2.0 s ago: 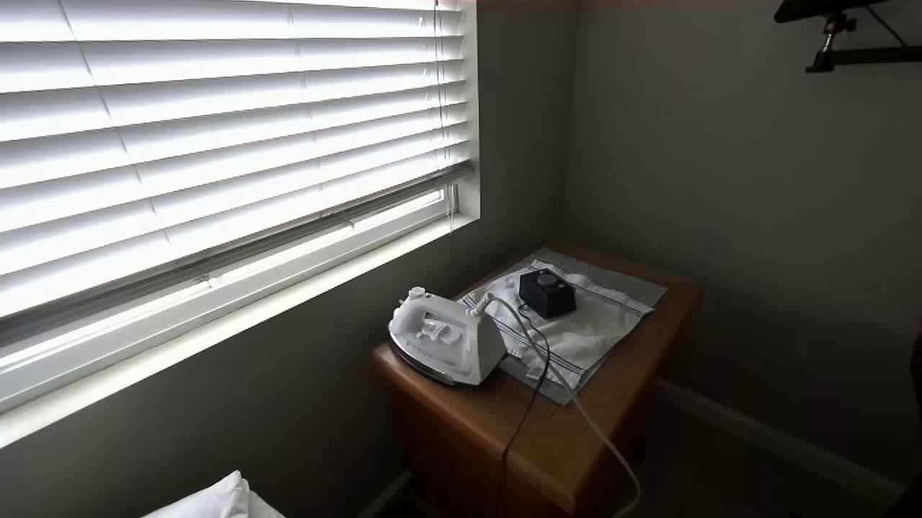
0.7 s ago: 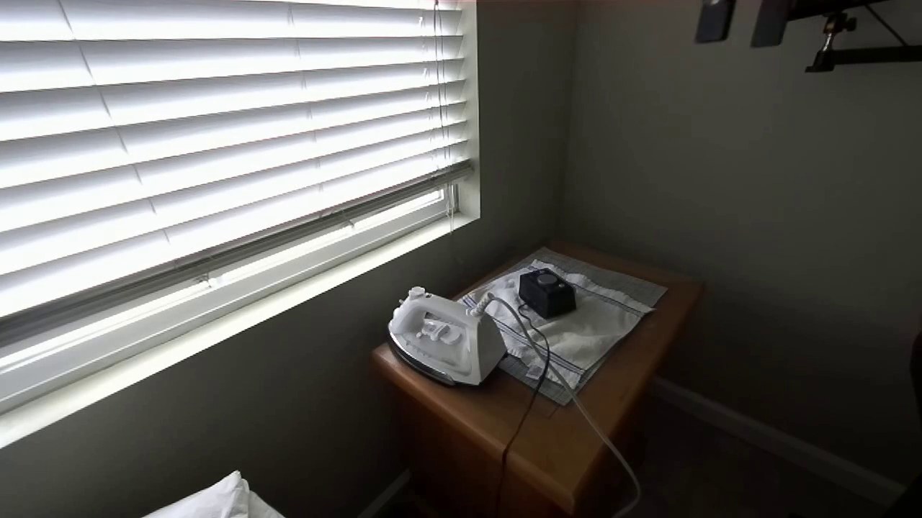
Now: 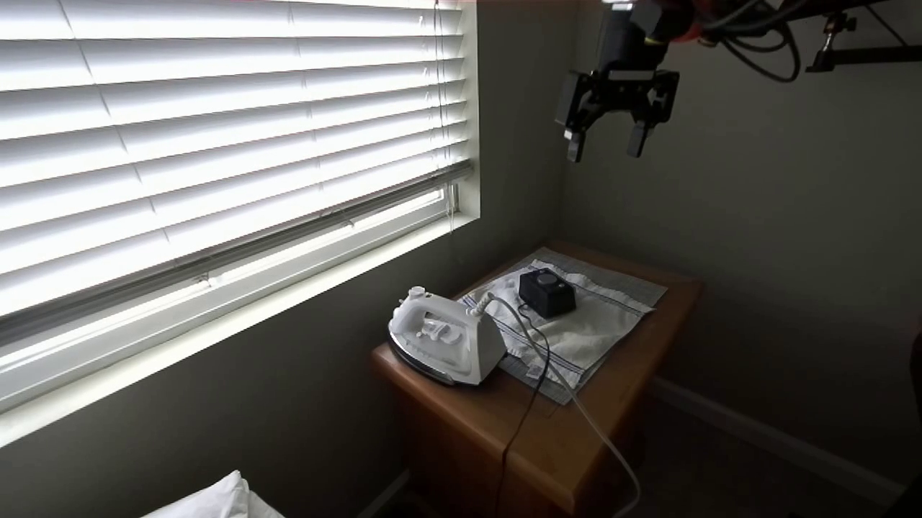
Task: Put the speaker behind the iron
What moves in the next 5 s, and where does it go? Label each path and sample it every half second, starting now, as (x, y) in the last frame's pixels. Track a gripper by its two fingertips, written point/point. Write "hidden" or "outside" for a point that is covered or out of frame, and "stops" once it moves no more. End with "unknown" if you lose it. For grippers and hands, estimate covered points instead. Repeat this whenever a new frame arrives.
gripper: (632, 156)/(577, 161) (609, 180)/(561, 184) (607, 181)/(559, 184) (607, 181)/(559, 184) (603, 197)/(558, 206) (584, 232)/(544, 245) (575, 256)/(538, 270) (572, 260)/(535, 273) (576, 264)/(540, 277) (577, 272)/(541, 286) (569, 277)/(533, 288)

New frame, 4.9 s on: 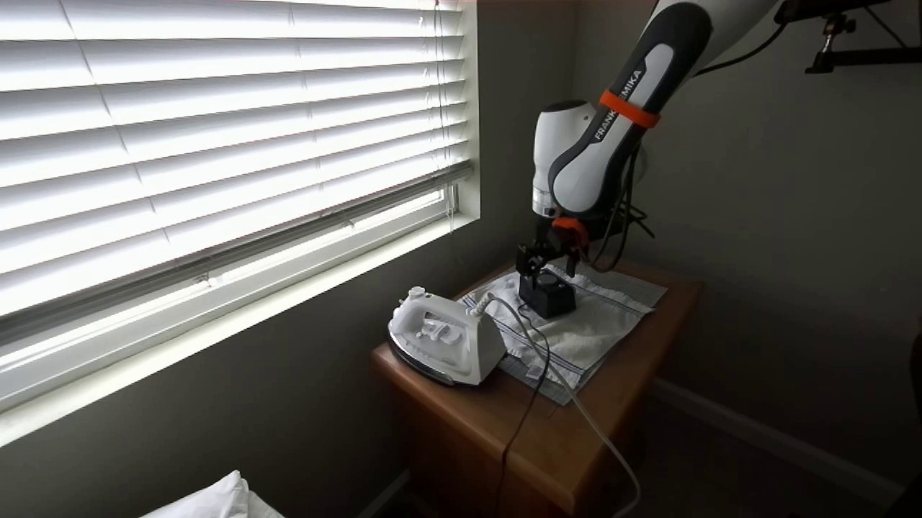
small black speaker: (547, 294) (547, 294) (547, 294) (546, 293) (545, 291) (551, 285) (568, 293) (583, 301) (597, 305) (620, 293) (612, 283)
gripper: (570, 275)/(535, 287) (566, 282)/(530, 294) (566, 288)/(532, 300) (562, 288)/(532, 299) (560, 285)/(530, 297) (566, 280)/(535, 293) (582, 287)/(548, 300) (601, 297)/(562, 307) (613, 304)/(570, 313) (640, 288)/(597, 297) (621, 261)/(585, 280)

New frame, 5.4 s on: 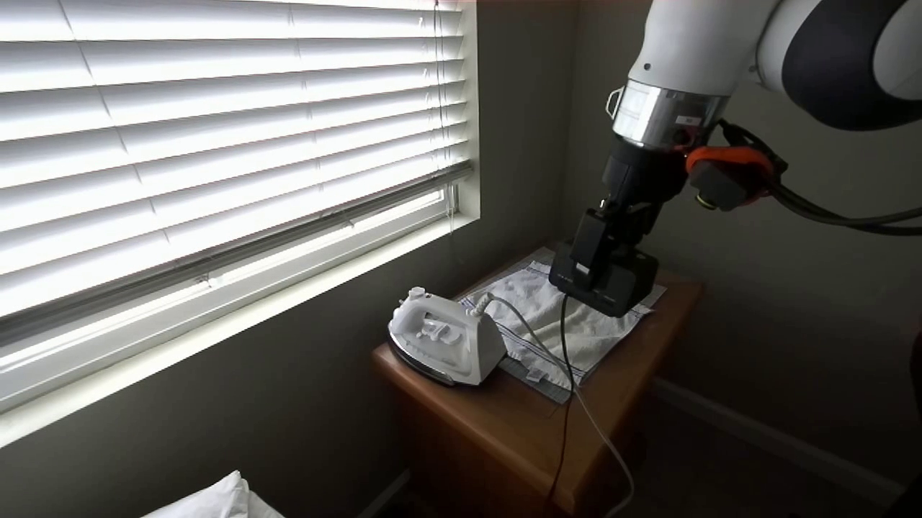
small black speaker: (605, 275) (582, 308) (560, 343) (547, 389) (539, 409) (535, 410) stops
gripper: (616, 266)/(584, 287) (608, 290)/(575, 315) (572, 330)/(536, 358) (559, 378)/(520, 411) (557, 391)/(517, 421) (553, 397)/(513, 425) (553, 388)/(515, 416) (548, 384)/(509, 418) (544, 378)/(507, 413) (563, 359)/(526, 400) (559, 340)/(519, 385)

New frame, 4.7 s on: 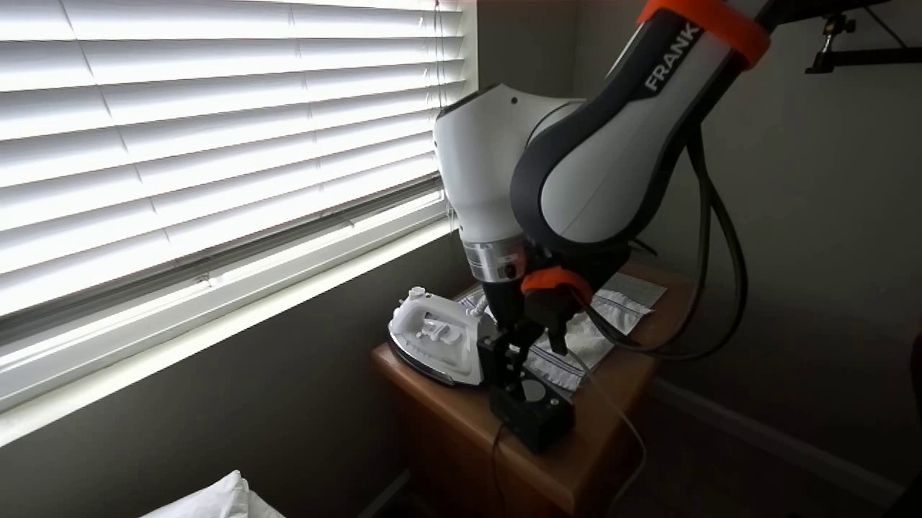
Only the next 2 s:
gripper: (560, 354)/(522, 396) (562, 315)/(525, 362) (592, 219)/(576, 261) (630, 184)/(636, 216) (634, 185)/(641, 217)

